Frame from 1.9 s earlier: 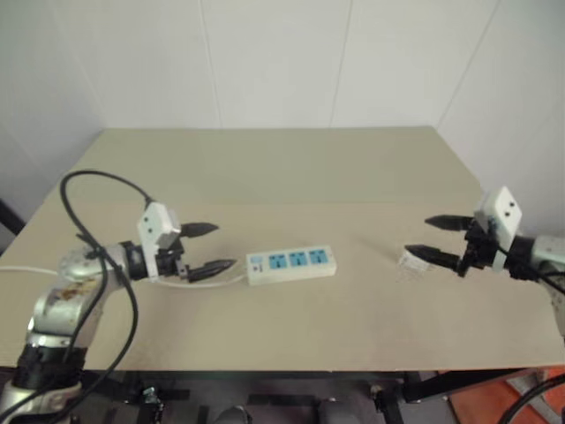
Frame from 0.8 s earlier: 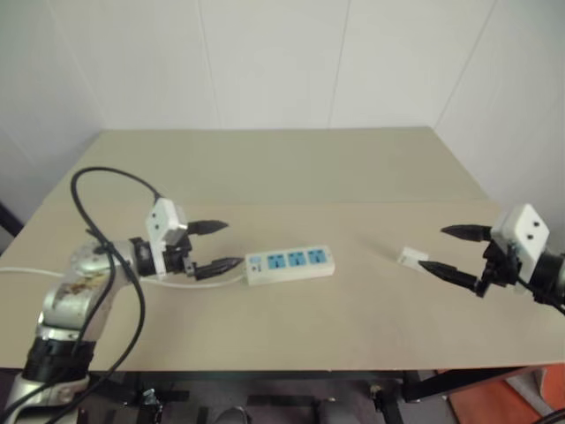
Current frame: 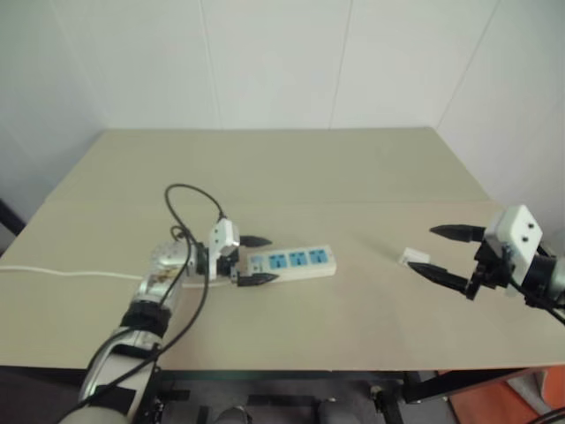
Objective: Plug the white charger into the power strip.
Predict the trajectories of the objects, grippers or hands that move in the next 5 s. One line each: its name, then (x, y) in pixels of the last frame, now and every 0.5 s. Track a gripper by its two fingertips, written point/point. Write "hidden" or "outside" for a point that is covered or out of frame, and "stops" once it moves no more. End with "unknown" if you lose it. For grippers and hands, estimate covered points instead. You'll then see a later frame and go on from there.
white power strip: (290, 265) (290, 265) (292, 266) (301, 274) (311, 282) (313, 281) (313, 281) (311, 284) (308, 285) stops
white charger: (413, 260) (413, 260) (414, 260) (417, 261) (422, 264) (424, 264) (424, 264) (420, 262) (415, 260) (415, 260) (408, 253)
left gripper: (273, 242)/(279, 276) (268, 250)/(276, 283) (266, 252)/(274, 282) (273, 260)/(281, 290) (282, 264)/(289, 297) (283, 264)/(290, 296) (283, 264)/(290, 297) (282, 267)/(289, 299) (279, 269)/(286, 301) stops
right gripper: (429, 230)/(407, 262) (426, 233)/(404, 267) (428, 230)/(406, 264) (427, 227)/(404, 262) (414, 216)/(389, 242) (408, 222)/(389, 245) (410, 234)/(401, 261) (416, 246)/(406, 271) (411, 248)/(401, 272) (405, 249)/(395, 270) (393, 245)/(387, 257)

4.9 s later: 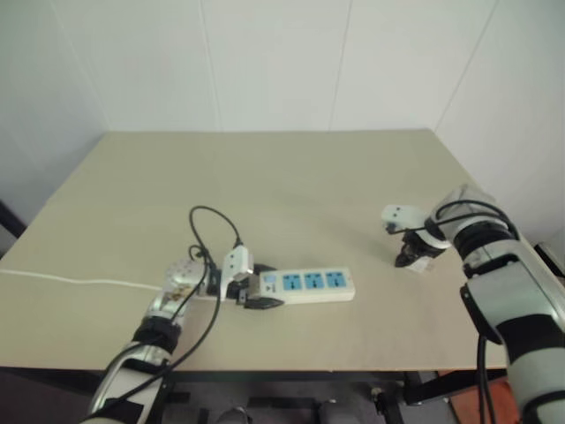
white charger: (416, 261) (376, 224) (324, 228) (293, 246) (284, 260) (281, 264) (279, 267) (278, 269) (283, 273) (287, 277) (290, 279)
left gripper: (277, 269)/(285, 302) (274, 269)/(281, 302) (274, 270)/(280, 304) (272, 271)/(278, 305) (271, 273)/(277, 307) (271, 274)/(277, 308) (270, 274)/(277, 308) (269, 275)/(275, 308) (271, 277)/(277, 310) stops
right gripper: (401, 254)/(395, 266) (364, 213)/(356, 223) (312, 216)/(306, 225) (281, 233)/(278, 245) (273, 247)/(269, 261) (271, 252)/(267, 265) (269, 255)/(265, 268) (267, 256)/(264, 269) (272, 260)/(269, 273) (277, 263)/(274, 277) (282, 266)/(278, 280)

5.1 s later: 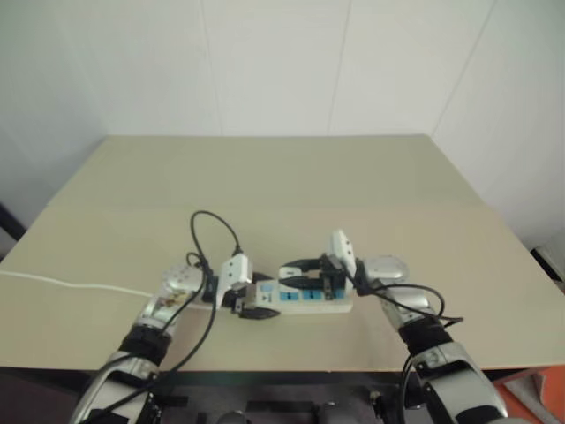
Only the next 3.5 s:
left gripper: (275, 279)/(281, 313) (272, 282)/(279, 316) (274, 282)/(280, 316) (274, 282)/(281, 316) (264, 273)/(265, 313) (233, 263)/(234, 306) (218, 250)/(223, 292) (219, 238)/(226, 280)
right gripper: (282, 266)/(278, 281) (278, 269)/(275, 284) (280, 269)/(277, 284) (289, 266)/(285, 294) (302, 264)/(299, 294) (352, 255)/(348, 285) (384, 247)/(375, 276) (395, 243)/(382, 270)

